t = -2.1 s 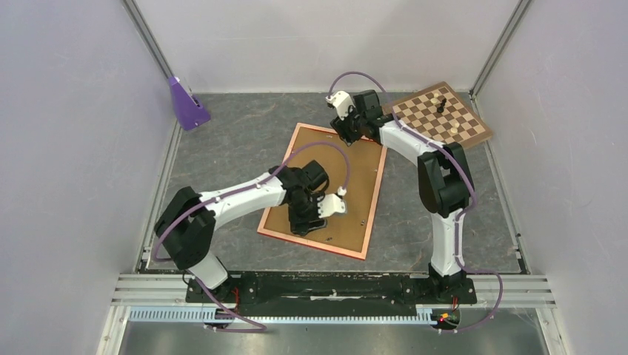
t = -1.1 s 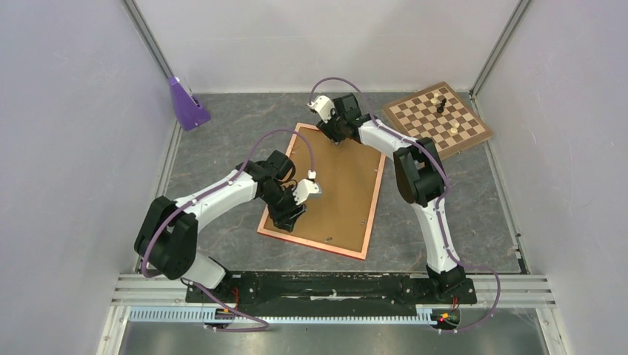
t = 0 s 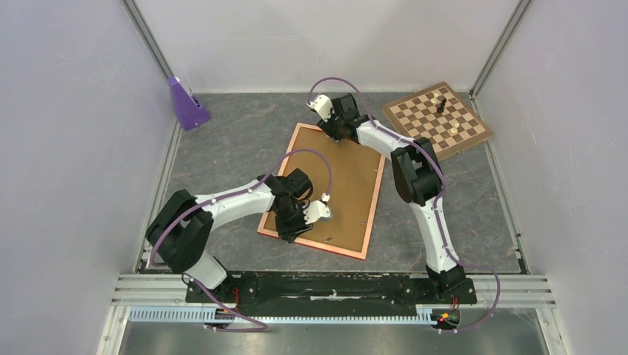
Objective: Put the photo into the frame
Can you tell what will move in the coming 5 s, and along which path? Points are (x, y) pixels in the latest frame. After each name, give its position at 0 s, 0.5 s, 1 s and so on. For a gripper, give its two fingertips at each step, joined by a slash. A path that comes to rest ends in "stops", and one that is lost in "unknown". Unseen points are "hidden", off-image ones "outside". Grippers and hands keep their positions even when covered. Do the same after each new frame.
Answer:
wooden picture frame with brown backing: (327, 188) (327, 188) (327, 188) (327, 188) (327, 188) (327, 188) (327, 188) (326, 188) (325, 188) (328, 186) (337, 181)
robot's left gripper: (291, 234)/(292, 242) (291, 237)/(292, 242) (291, 237)/(292, 242) (291, 237)/(292, 242) (291, 237)/(292, 242) (291, 237)/(292, 242) (291, 237)/(292, 242) (292, 237)/(292, 242) (292, 237)/(292, 242) (292, 236)/(293, 241) (317, 234)/(318, 238)
robot's right gripper: (334, 133)/(342, 124) (331, 135)/(339, 125) (331, 142)/(338, 132) (332, 136)/(339, 126) (332, 137)/(339, 127) (333, 133)/(341, 123) (332, 132)/(340, 122) (329, 131)/(338, 121) (332, 131)/(342, 121) (350, 123)/(364, 111) (369, 150)/(382, 138)

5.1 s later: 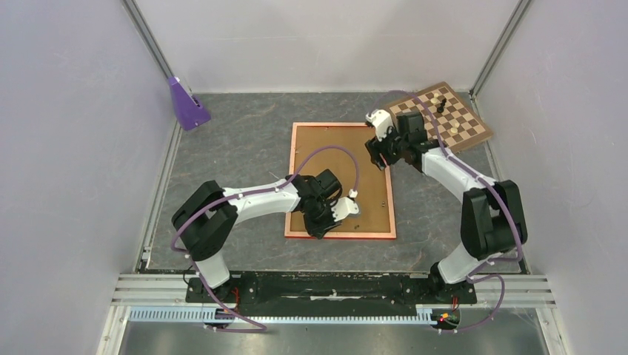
robot's right gripper: (372, 160)/(384, 148) (381, 197)/(392, 183) (383, 201)/(396, 187) (380, 203)/(393, 190) (381, 203)/(394, 190) (387, 202)/(400, 189) (388, 199)/(401, 186) (389, 197)/(401, 183) (389, 197)/(399, 182) (389, 194)/(397, 178) (380, 190)/(390, 174)

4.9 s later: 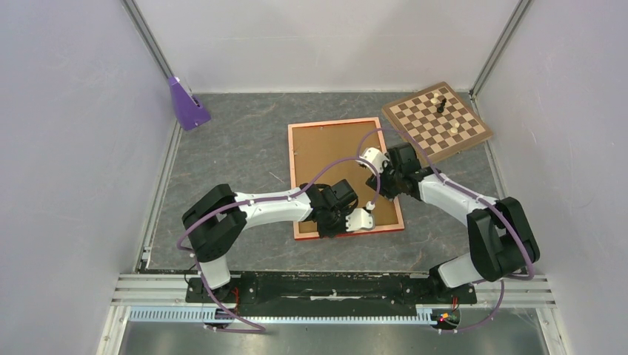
wooden picture frame with brown backing: (341, 178) (341, 178) (341, 178) (341, 178) (341, 178) (339, 178) (328, 180) stops
robot's left gripper: (332, 233)/(332, 237) (332, 233)/(332, 237) (332, 233)/(332, 237) (332, 233)/(332, 237) (332, 233)/(332, 237) (327, 232)/(326, 236) (303, 230)/(302, 236) (295, 210)/(297, 233) (256, 170)/(271, 179) (266, 162)/(281, 164) (279, 167)/(288, 168)
robot's right gripper: (383, 192)/(393, 176) (367, 197)/(377, 183) (361, 214)/(369, 199) (363, 216)/(370, 201) (364, 220)/(370, 205) (364, 219)/(371, 203) (351, 186)/(359, 170) (336, 180)/(343, 165) (327, 173)/(334, 158) (321, 177)/(327, 161) (317, 182)/(322, 166)

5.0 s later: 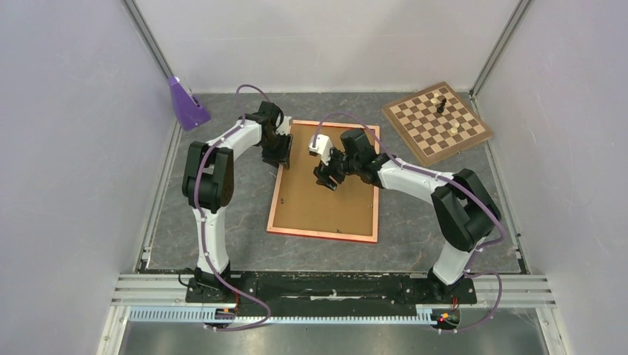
robot's left gripper: (279, 167)/(288, 168) (284, 167)/(284, 167) (284, 167)/(284, 167) (284, 167)/(284, 167) (284, 167)/(284, 167) (284, 167)/(284, 167) (284, 167)/(284, 167) (284, 167)/(285, 167) (284, 167)/(285, 167) (285, 164)/(285, 164) (296, 152)/(296, 152)
robot's right gripper: (317, 182)/(323, 166) (298, 195)/(299, 178) (290, 208)/(290, 192) (286, 201)/(286, 187) (281, 201)/(281, 188) (279, 198)/(280, 185) (280, 196)/(282, 183) (281, 197)/(284, 183) (295, 183)/(300, 167) (344, 168)/(354, 154) (359, 161)/(371, 149)

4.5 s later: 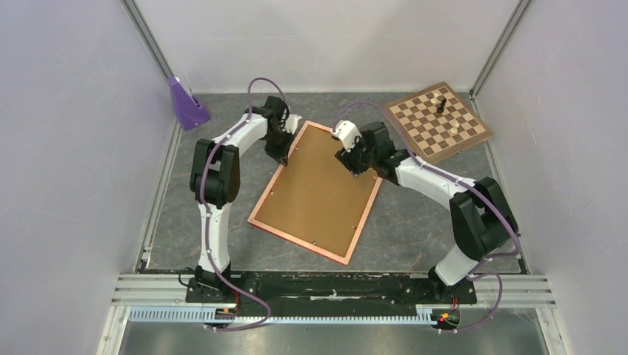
wooden picture frame with brown backing: (323, 189) (323, 184) (323, 182) (323, 182) (323, 182) (325, 183) (340, 191) (345, 200) stops
robot's left gripper: (285, 164)/(286, 164) (297, 151)/(297, 151) (301, 125)/(307, 134) (323, 154)/(333, 170) (357, 205)/(365, 219) (362, 211)/(362, 212) (367, 237)/(367, 237) (361, 246)/(362, 248) (352, 234)/(353, 249) (289, 167)/(300, 174) (275, 171)/(285, 174)
robot's right gripper: (346, 165)/(357, 152) (360, 161)/(373, 149) (371, 158)/(385, 149) (395, 150)/(413, 144) (423, 158)/(443, 155) (430, 160)/(450, 158) (427, 161)/(446, 158) (413, 166)/(431, 159) (401, 161)/(418, 153) (373, 166)/(387, 153) (333, 177)/(342, 159)

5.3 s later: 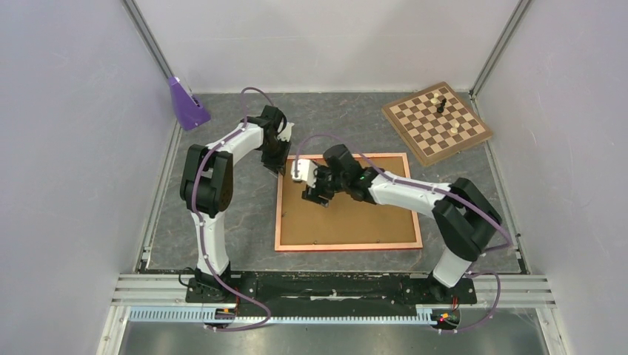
robot's right gripper: (308, 198)/(310, 180) (290, 218)/(289, 200) (284, 214)/(283, 199) (284, 211)/(284, 197) (284, 208)/(285, 194) (285, 208)/(287, 192) (293, 192)/(297, 174) (358, 183)/(369, 168) (393, 199)/(408, 189) (400, 200)/(407, 195) (397, 199)/(403, 196)

